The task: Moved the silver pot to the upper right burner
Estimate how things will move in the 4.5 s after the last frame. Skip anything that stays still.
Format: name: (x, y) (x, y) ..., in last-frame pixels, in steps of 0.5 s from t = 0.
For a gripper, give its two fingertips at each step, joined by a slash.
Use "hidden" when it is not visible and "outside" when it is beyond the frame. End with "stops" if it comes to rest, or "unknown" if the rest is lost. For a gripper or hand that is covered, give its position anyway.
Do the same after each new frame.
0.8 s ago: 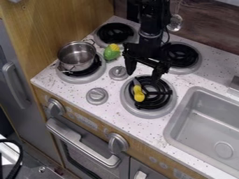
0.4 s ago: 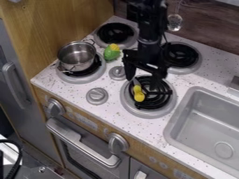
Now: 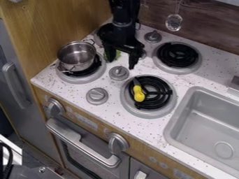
silver pot: (77, 56) (77, 56) (77, 56) (80, 58) (83, 59) (106, 60) (142, 60) (172, 60) (177, 55) (179, 51)
black robot gripper: (111, 62)/(131, 69) (95, 56)/(115, 63) (84, 58)/(103, 64) (91, 62)/(103, 66) (98, 65)/(103, 67) (121, 69)/(124, 70) (155, 73)/(158, 74) (185, 75)/(187, 77) (190, 69)/(192, 70) (191, 64)/(194, 65)

